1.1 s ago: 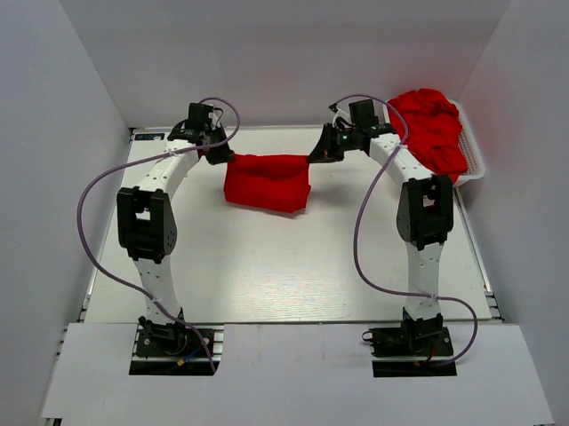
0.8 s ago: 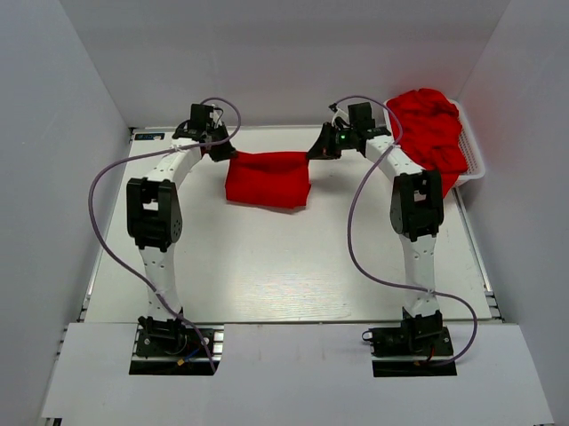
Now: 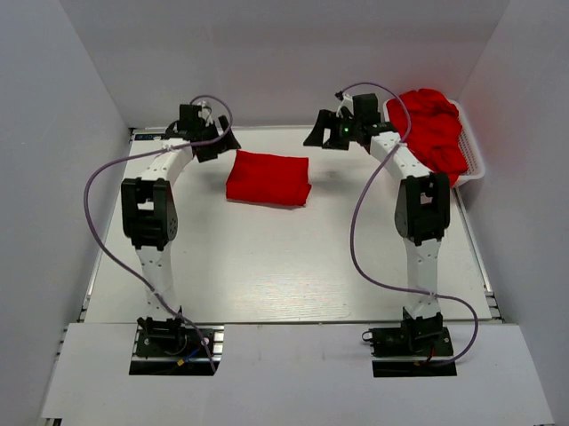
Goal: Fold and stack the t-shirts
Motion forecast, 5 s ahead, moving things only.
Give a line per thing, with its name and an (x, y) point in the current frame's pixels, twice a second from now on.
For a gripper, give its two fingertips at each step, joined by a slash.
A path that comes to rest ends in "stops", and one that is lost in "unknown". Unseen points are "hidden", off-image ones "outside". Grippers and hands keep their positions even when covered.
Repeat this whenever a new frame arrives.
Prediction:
robot's left gripper: (218, 156)/(240, 146) (217, 189)/(241, 182) (219, 193)/(242, 187) (225, 193)/(240, 189) (234, 190)/(234, 190) (231, 202)/(232, 202) (212, 199)/(236, 190) (227, 163)/(248, 155) (245, 170)/(263, 162) (245, 170)/(262, 160) (224, 138)/(247, 133)
robot's right gripper: (304, 143)/(322, 145) (297, 197)/(316, 195) (283, 194)/(301, 192) (281, 194)/(295, 194) (289, 197)/(289, 197) (299, 205)/(299, 205) (294, 201)/(313, 202) (278, 175)/(294, 173) (273, 199)/(286, 200) (277, 203)/(289, 204) (288, 163)/(306, 158)

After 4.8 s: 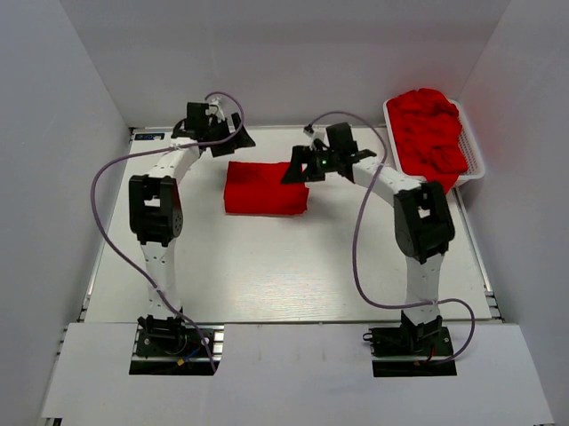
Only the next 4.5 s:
folded red t-shirt: (265, 189) (265, 189) (266, 192) (265, 193) (264, 193) (250, 185) (227, 172) (204, 160) (169, 162) (165, 162)
robot's left gripper: (234, 150)/(254, 143) (239, 164)/(258, 160) (260, 203)/(275, 198) (251, 181)/(270, 178) (225, 185)/(247, 183) (227, 201)/(237, 200) (225, 180)/(226, 180) (170, 169)/(171, 169) (132, 171)/(133, 171) (115, 161)/(142, 160)
robot's right gripper: (281, 182)/(297, 179) (299, 186)/(319, 182) (310, 205)/(332, 202) (314, 199)/(336, 196) (325, 196)/(350, 192) (333, 206)/(359, 202) (339, 206)/(366, 203) (334, 193)/(361, 190) (326, 183)/(352, 180) (320, 179)/(346, 177)

